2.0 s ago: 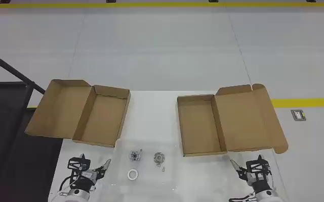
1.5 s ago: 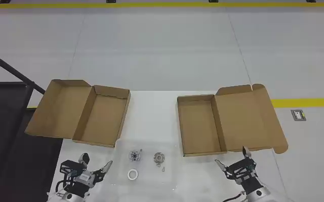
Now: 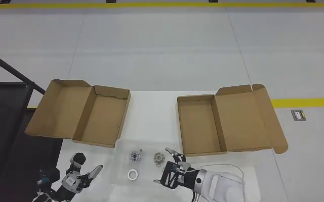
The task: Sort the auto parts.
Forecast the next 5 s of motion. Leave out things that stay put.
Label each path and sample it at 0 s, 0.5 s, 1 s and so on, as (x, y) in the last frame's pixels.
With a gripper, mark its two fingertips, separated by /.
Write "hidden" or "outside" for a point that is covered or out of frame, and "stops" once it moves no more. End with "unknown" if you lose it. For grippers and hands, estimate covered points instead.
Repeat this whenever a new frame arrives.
round metal flange: (159, 158) (159, 158) (159, 158) (159, 158) hidden hidden hidden (152, 153) (160, 149) (165, 135) (191, 111)
robot's right gripper: (154, 184)/(168, 147) (152, 188)/(160, 152) (149, 181)/(155, 150) (154, 168)/(159, 152) (156, 165)/(160, 153) (157, 164)/(160, 153) (155, 157)/(156, 154) (150, 156)/(151, 152) (160, 153)/(161, 147) (165, 138)/(167, 133) (188, 112)/(191, 110)

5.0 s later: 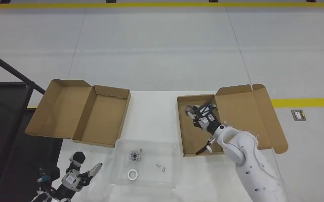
round metal flange: (191, 111) (194, 114) stops
robot's right gripper: (188, 112)/(191, 110) (193, 117)/(196, 116) (188, 118)/(205, 110) (177, 121)/(198, 104) (154, 166)/(166, 132) (152, 175)/(161, 140) (150, 181)/(153, 156) (156, 171)/(159, 158) (157, 173)/(159, 162) (158, 168)/(159, 167) (150, 154)/(150, 154)

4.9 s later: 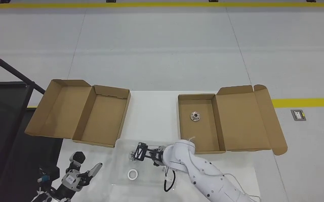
small silver bolt: hidden (157, 138) (178, 131) (187, 122) hidden hidden hidden hidden (201, 127) stops
robot's right gripper: (152, 157)/(152, 156) (153, 139)/(153, 139) (183, 133)/(183, 133) (186, 123)/(186, 122) (198, 136)/(198, 136) (200, 131)/(200, 131) (196, 133)/(205, 125) (181, 137)/(192, 120) (163, 173)/(165, 139) (162, 175)/(160, 140) (163, 175)/(158, 142)

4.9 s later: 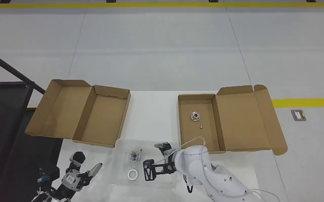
small silver bolt: hidden hidden hidden hidden hidden hidden (156, 151) (165, 147) (174, 137) (192, 133) (192, 132)
robot's right gripper: (163, 174)/(158, 142) (165, 179)/(156, 154) (165, 177)/(159, 162) (164, 176)/(159, 163) (162, 170)/(161, 166) (159, 165)/(159, 164) (156, 152)/(156, 151) (162, 150)/(162, 149) (175, 138)/(176, 137) (193, 135)/(194, 134) (191, 131)/(191, 130)

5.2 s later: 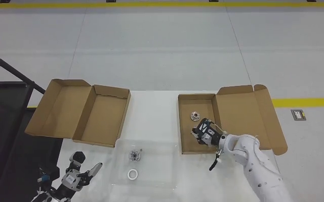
small silver bolt: (192, 132) (190, 135) (187, 136) stops
cylindrical metal hub: (135, 156) (135, 156) (135, 156) (135, 156) (135, 156) (135, 156) (135, 156) (135, 156) (134, 153) (125, 147) (124, 145)
robot's left gripper: (78, 153)/(101, 166) (78, 153)/(101, 166) (77, 152)/(102, 165) (90, 154)/(117, 179) (95, 155)/(123, 182) (119, 156)/(141, 182) (123, 147)/(143, 167) (127, 147)/(144, 163) (132, 147)/(141, 155) (116, 139)/(128, 147) (115, 138)/(127, 145)
robot's right gripper: (191, 133)/(191, 132) (190, 135)/(192, 131) (186, 135)/(196, 121) (181, 163)/(194, 127) (185, 171)/(197, 133) stops

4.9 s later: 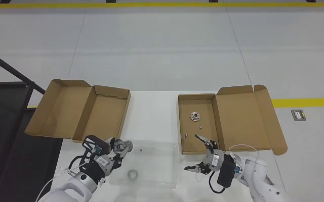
cylindrical metal hub: (123, 146) (135, 134) (132, 121) (94, 113) (94, 115) (100, 117) (103, 119) stops
robot's left gripper: (115, 140)/(127, 146) (127, 129)/(135, 134) (126, 115)/(133, 117) (83, 110)/(97, 110) (84, 112)/(96, 111) (92, 114)/(103, 114) (89, 115)/(111, 115) (93, 109)/(121, 113) (128, 131)/(143, 160) (130, 139)/(141, 170) (132, 153)/(135, 182)

